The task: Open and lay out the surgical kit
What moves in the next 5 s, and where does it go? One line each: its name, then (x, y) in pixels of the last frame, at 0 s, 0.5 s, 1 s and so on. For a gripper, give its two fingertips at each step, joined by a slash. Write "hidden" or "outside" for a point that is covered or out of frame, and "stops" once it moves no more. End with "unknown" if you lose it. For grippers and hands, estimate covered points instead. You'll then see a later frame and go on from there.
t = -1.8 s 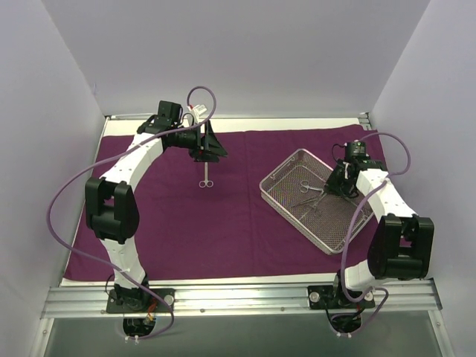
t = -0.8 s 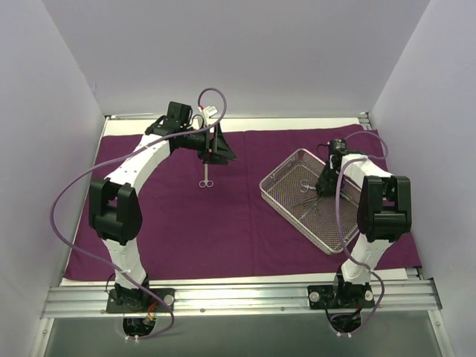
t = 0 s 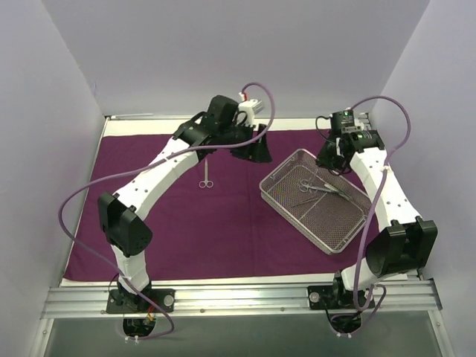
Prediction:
small steel hemostat clamp: (312, 173) (299, 175) (288, 172) (281, 169) (276, 164) (238, 157) (228, 166) (225, 170) (224, 173) (223, 176) (222, 177)
left gripper: (271, 160)/(257, 161) (280, 174)/(267, 175) (280, 177)/(272, 177) (276, 175)/(272, 175) (268, 171)/(266, 171) (232, 165)/(231, 166) (224, 173)/(223, 175) (222, 177)/(220, 178) (220, 180)/(218, 182) (220, 182)/(216, 185) (220, 180)/(212, 185)
right gripper: (316, 163)/(318, 164) (303, 161)/(304, 162) (291, 158)/(293, 159) (284, 153)/(286, 155) (278, 147)/(285, 151) (289, 145)/(309, 156) (296, 154)/(316, 165) (297, 157)/(318, 168) (297, 158)/(317, 170) (296, 159)/(316, 171) (297, 162)/(317, 174)

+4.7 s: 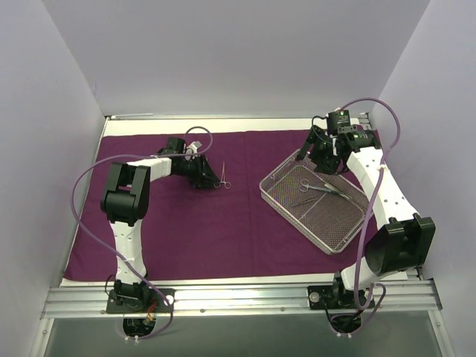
long steel scissors: (315, 188) (315, 188) (315, 188) (315, 188) (314, 188) (313, 185) (308, 182) (285, 177) (276, 172) (272, 170) (241, 170)
curved-tip steel tweezers: (304, 202) (304, 202) (304, 202) (304, 202) (307, 204) (319, 215) (329, 224) stops
left gripper: (221, 182)/(214, 187) (219, 178)/(209, 183) (212, 176)/(200, 180) (201, 179)/(187, 180) (199, 181)/(184, 183) (208, 177)/(194, 179) (221, 174)/(209, 177) (257, 176)/(247, 179) (269, 179)/(261, 182) (270, 183)/(266, 185) (238, 183)/(235, 185)
right gripper: (296, 160)/(316, 172) (298, 164)/(317, 176) (304, 171)/(322, 185) (313, 179)/(330, 194) (316, 181)/(327, 189) (318, 180)/(325, 185) (314, 178)/(318, 180) (284, 168)/(287, 170) (273, 164)/(275, 166) (269, 162)/(273, 165) (273, 162)/(283, 166)

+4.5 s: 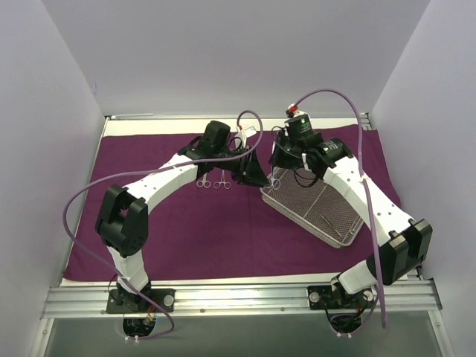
long steel scissors: (273, 170) (241, 170) (210, 170) (188, 170) (190, 172) (188, 174) stops
left gripper: (270, 183)/(266, 185) (239, 183)/(236, 185) (207, 183)/(205, 184) (186, 182)/(184, 183) (187, 184)/(185, 184) (187, 185)/(182, 187) (187, 177)/(176, 181) (192, 167)/(177, 170) (202, 172)/(188, 175) stops
right gripper: (269, 162)/(273, 165) (273, 162)/(283, 166) (277, 162)/(292, 166) (279, 162)/(299, 168) (279, 164)/(299, 170) (280, 164)/(300, 171) (295, 173)/(314, 182) (315, 195)/(338, 206) (312, 215)/(342, 220) (314, 217)/(327, 222) (321, 201)/(328, 202)

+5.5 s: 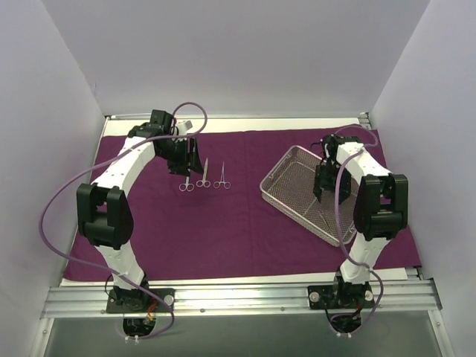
curved-tip steel tweezers: (325, 221) (325, 221) (325, 221) (326, 216) (328, 202) (330, 189) (285, 164) (220, 160) (217, 154) (212, 155) (196, 159)
left gripper: (204, 173)/(190, 176) (206, 179)/(192, 184) (201, 183)/(189, 188) (199, 185)/(187, 190) (200, 183)/(188, 188) (202, 181)/(190, 187) (211, 171)/(201, 176) (220, 161)/(215, 164) (219, 165)/(216, 168) (215, 165)/(213, 167) (198, 167)/(196, 168)
right gripper: (318, 201)/(341, 203) (323, 192)/(344, 190) (323, 213)/(339, 210) (323, 220)/(335, 216) (325, 204)/(333, 201) (326, 187)/(332, 186) (282, 165)/(285, 165) (218, 161)/(220, 163) (216, 154)/(218, 156) (222, 148)/(228, 151) (242, 140)/(260, 145)

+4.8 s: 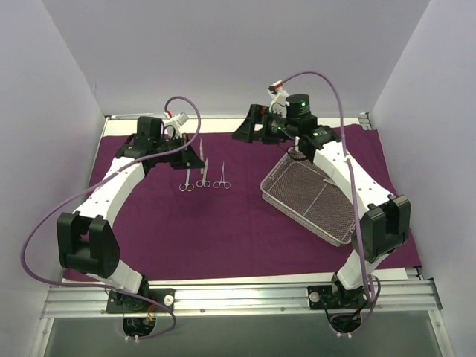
curved-tip steel tweezers: (202, 156) (184, 163) (170, 170) (170, 174) (171, 176) (171, 176) (171, 176) (171, 176) (171, 176) (172, 176) (204, 167)
left gripper: (205, 165)/(202, 167) (186, 171)/(184, 172) (172, 177)/(169, 177) (174, 182)/(169, 183) (177, 184)/(165, 187) (175, 184)/(163, 186) (174, 181)/(166, 181) (174, 177)/(170, 177) (173, 176)/(170, 176) (173, 177)/(171, 177) (206, 164)/(204, 166)
right gripper: (232, 135)/(248, 141) (262, 148)/(283, 153) (289, 158)/(313, 164) (299, 161)/(323, 170) (314, 165)/(335, 178) (315, 170)/(334, 182) (316, 170)/(335, 182) (319, 168)/(339, 180) (320, 170)/(340, 181) (318, 172)/(338, 183) (269, 149)/(288, 154)

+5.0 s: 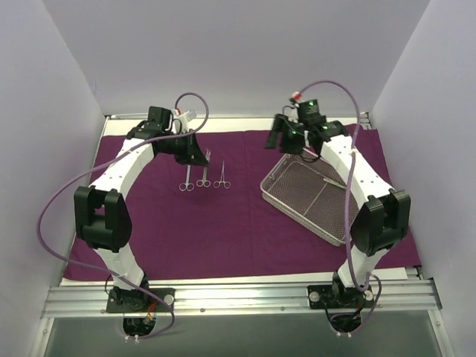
curved-tip steel tweezers: (206, 167) (217, 169) (218, 169) (218, 169) (219, 168) (219, 165) (216, 161) (181, 173) (174, 177) stops
left gripper: (208, 164)/(206, 165) (220, 167)/(219, 167) (221, 167)/(219, 167) (221, 166)/(220, 167) (222, 166)/(221, 167) (222, 166)/(221, 167) (220, 160)/(219, 162) (183, 177)/(180, 178) (176, 180)/(173, 180) stops
right gripper: (266, 147)/(285, 152) (228, 153)/(243, 158) (221, 154)/(234, 158) (217, 154)/(226, 157) (216, 152)/(219, 154) (216, 146)/(219, 149) (216, 141)/(228, 149) (280, 144)/(302, 154) (294, 156)/(317, 167) (302, 155)/(324, 166) (302, 158)/(324, 170)

